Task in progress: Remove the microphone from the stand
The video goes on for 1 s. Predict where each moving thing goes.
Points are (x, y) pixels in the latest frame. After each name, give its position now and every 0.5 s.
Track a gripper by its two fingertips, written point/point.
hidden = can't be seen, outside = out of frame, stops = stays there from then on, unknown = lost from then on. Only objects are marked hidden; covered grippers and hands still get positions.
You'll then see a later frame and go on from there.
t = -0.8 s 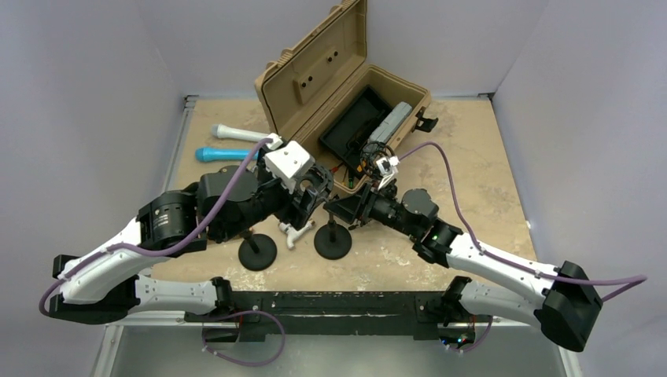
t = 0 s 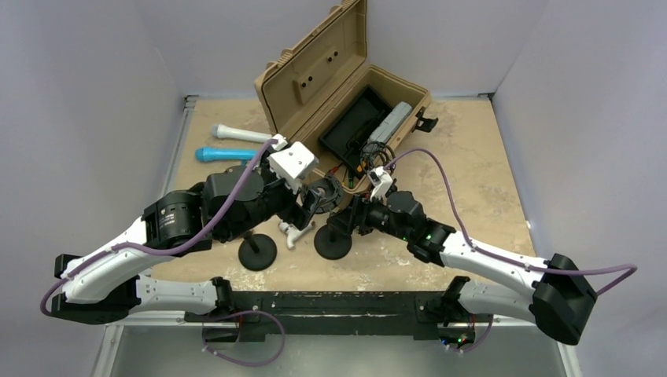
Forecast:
robot's left gripper: (300, 172)/(325, 197) (291, 170)/(317, 194) (211, 151)/(244, 169)
robot's right gripper: (329, 219)/(342, 216) (338, 210)/(356, 204) (423, 143)/(449, 141)

